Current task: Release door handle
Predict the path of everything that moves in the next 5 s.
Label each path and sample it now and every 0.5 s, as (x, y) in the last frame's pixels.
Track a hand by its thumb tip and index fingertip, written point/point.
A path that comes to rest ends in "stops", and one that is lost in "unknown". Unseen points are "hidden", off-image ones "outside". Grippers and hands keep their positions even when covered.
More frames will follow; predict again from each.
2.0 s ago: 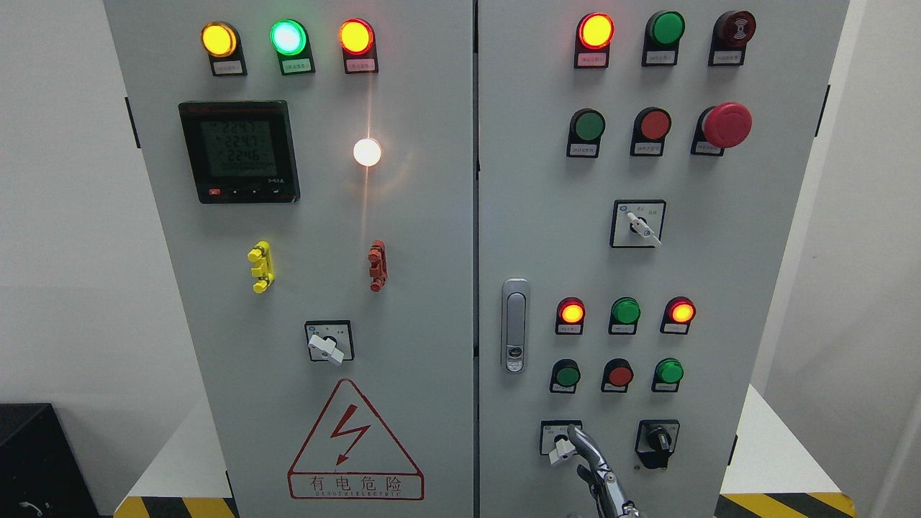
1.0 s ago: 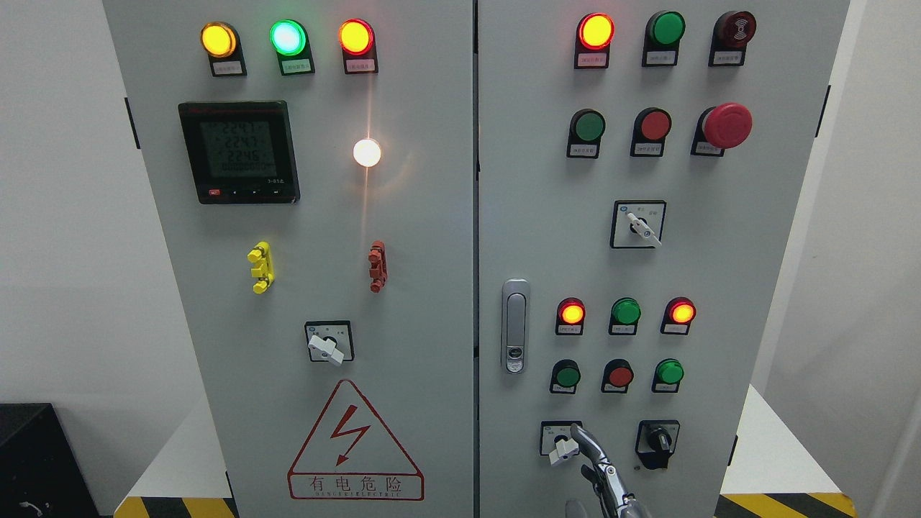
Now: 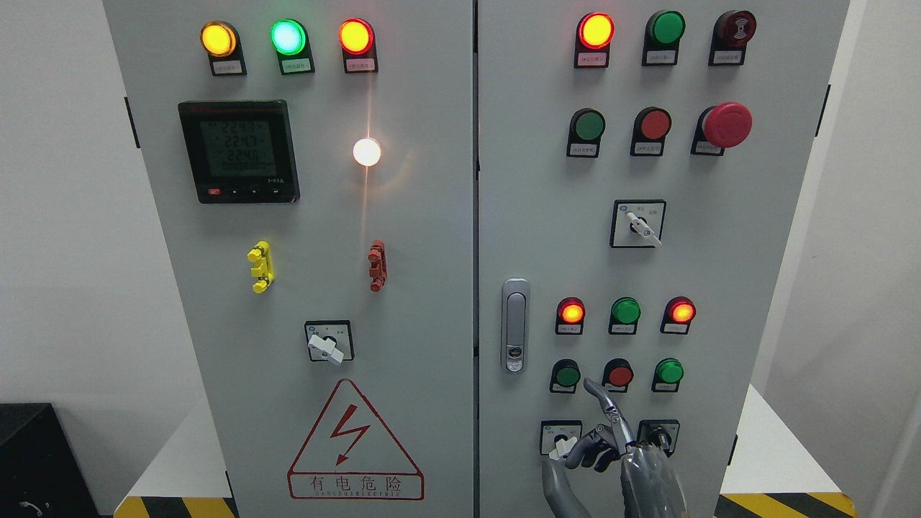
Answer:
right robot hand: (550, 459)/(587, 381) (536, 456)/(571, 375) (526, 451)/(561, 367) (511, 448)/(543, 365) (494, 446)/(524, 362) (485, 441)/(515, 356) (481, 436)/(513, 353) stops

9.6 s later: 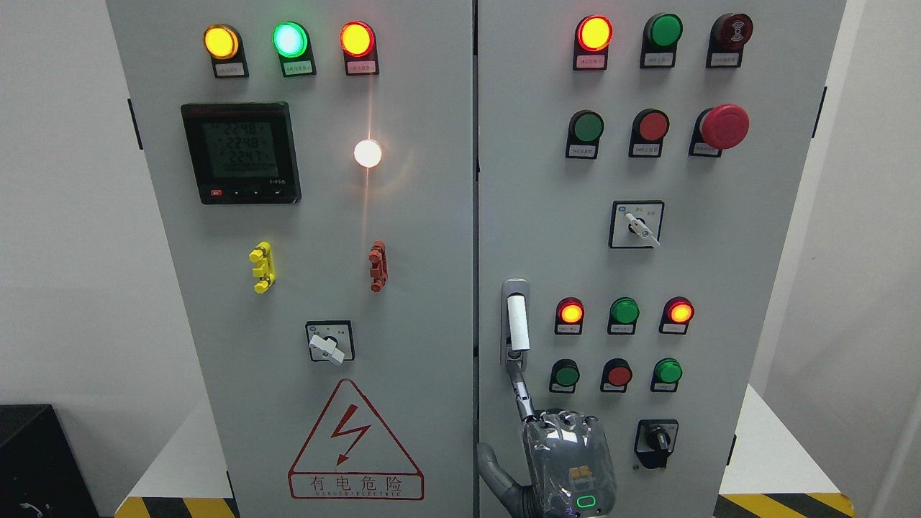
right robot hand: (482, 445)/(514, 361) (483, 439)/(514, 361) (483, 434)/(514, 361) (485, 429)/(514, 363) (488, 435)/(517, 380) (495, 445)/(522, 395) (499, 448)/(529, 421) (497, 433)/(534, 422) (494, 411)/(540, 418) (494, 383)/(543, 398) (496, 364)/(545, 383)

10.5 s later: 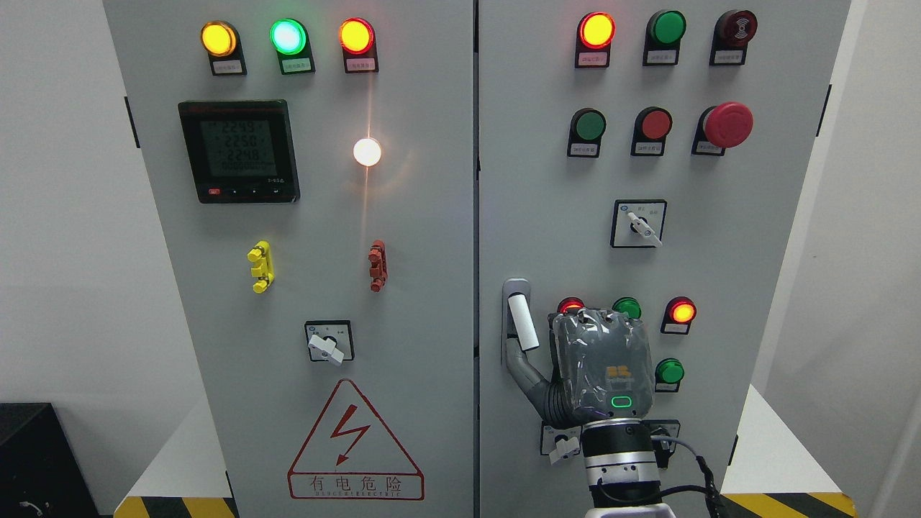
right robot hand: (511, 340)/(557, 366) (515, 340)/(560, 366) (519, 340)/(563, 366) (521, 340)/(566, 366) (524, 340)/(569, 366) (526, 340)/(571, 366) (529, 339)/(574, 365) (532, 337)/(575, 364) stops

